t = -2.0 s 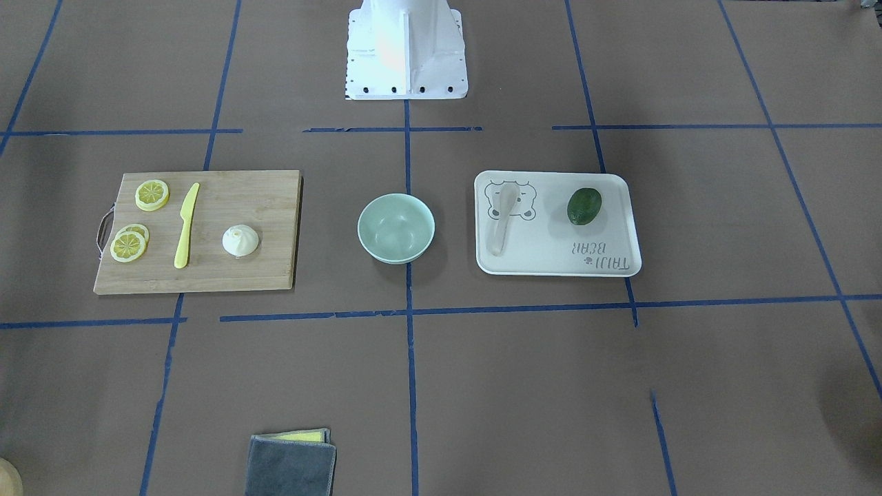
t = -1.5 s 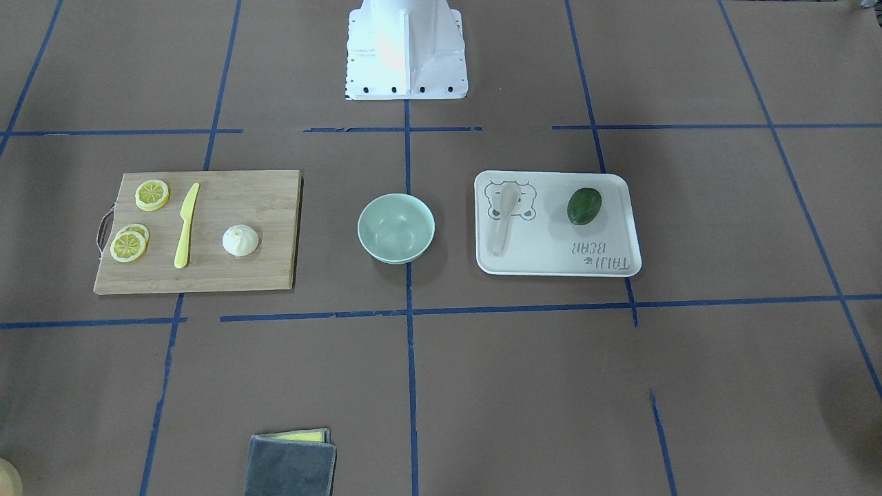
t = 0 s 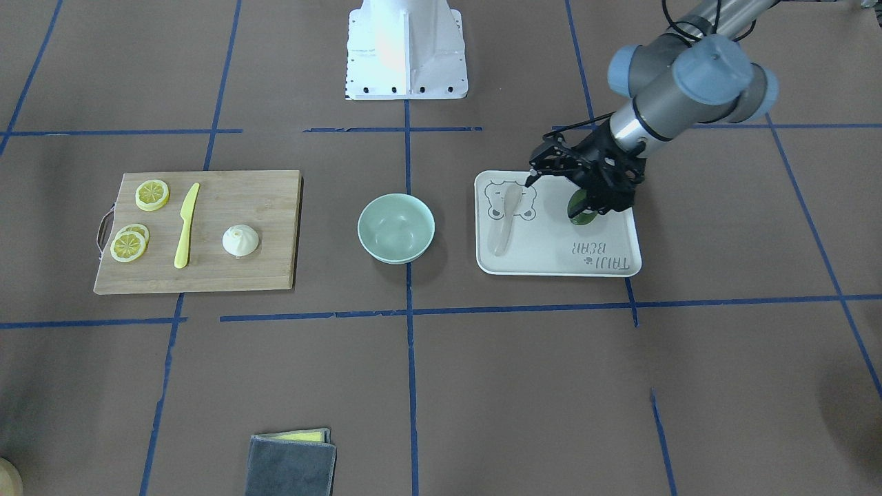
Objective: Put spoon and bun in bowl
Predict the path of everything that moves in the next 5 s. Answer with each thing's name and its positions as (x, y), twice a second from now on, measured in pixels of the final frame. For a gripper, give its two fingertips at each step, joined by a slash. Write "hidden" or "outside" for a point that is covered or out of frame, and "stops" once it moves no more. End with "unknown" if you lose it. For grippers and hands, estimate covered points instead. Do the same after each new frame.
white spoon: (507, 215) (507, 216) (506, 217) (505, 218) (503, 219) (497, 219) (455, 223) (412, 227) (402, 232) (394, 238) (386, 244)
robot's left gripper: (570, 214)/(530, 185) (531, 230)/(495, 209) (525, 240)/(489, 221) (518, 240)/(490, 224) (514, 237)/(494, 225) (503, 225)/(500, 224) (486, 224)/(482, 223) (419, 226)/(416, 224) (390, 224)/(386, 222) (394, 234)/(371, 224) (421, 237)/(384, 221)
robot's right gripper: outside outside outside outside outside outside outside outside outside outside (19, 193)/outside

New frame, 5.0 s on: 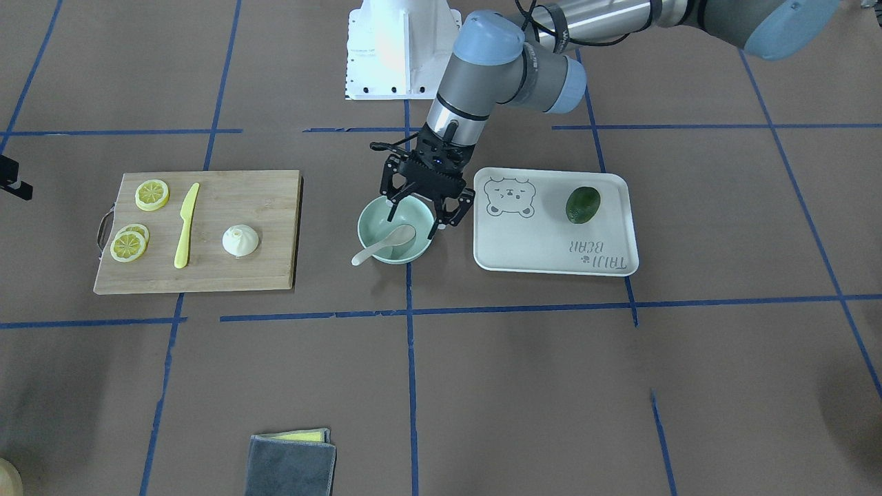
white bun: (240, 240) (240, 240) (240, 240) (240, 241) (241, 243) (247, 243) (307, 233) (352, 225) (393, 218) (399, 219) (403, 219)
robot's left gripper: (426, 237)/(389, 221) (526, 244)/(487, 224) (562, 246)/(522, 227) (563, 249)/(523, 230) (562, 249)/(522, 230) (562, 249)/(522, 229) (609, 247)/(568, 228) (653, 241)/(609, 221) (655, 242)/(612, 223) (655, 242)/(612, 223) (723, 242)/(676, 222)
robot's right gripper: (27, 195)/outside (178, 221)/(127, 225) (259, 221)/(210, 221) (265, 227)/(216, 224) (260, 237)/(216, 232) (248, 238)/(241, 238) (309, 225)/(302, 225) (372, 197)/(368, 197) (396, 211)/(389, 211) (412, 212)/(378, 212) (361, 209)/(312, 208)

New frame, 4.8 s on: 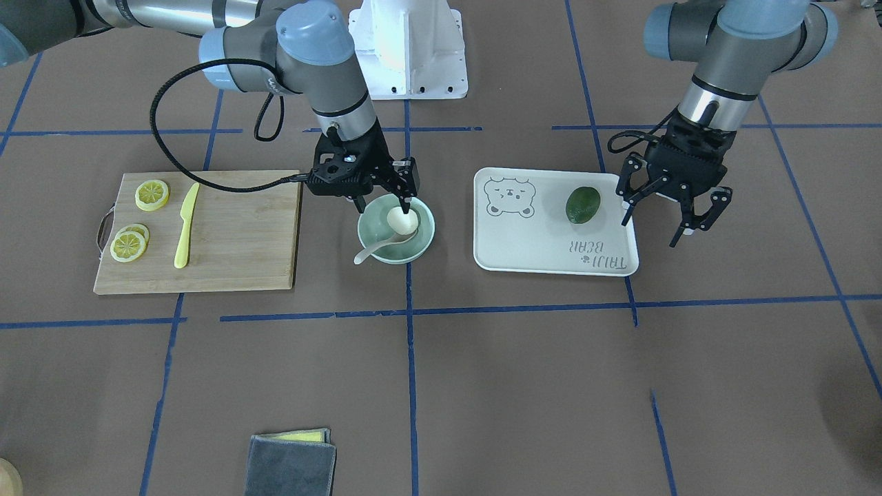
robot's left gripper: (670, 243)/(626, 224) (805, 235)/(752, 211) outside outside outside outside outside outside outside stops
robot's right gripper: (404, 211)/(365, 211) (275, 214)/(224, 211) (43, 204)/outside outside outside outside outside outside outside outside outside

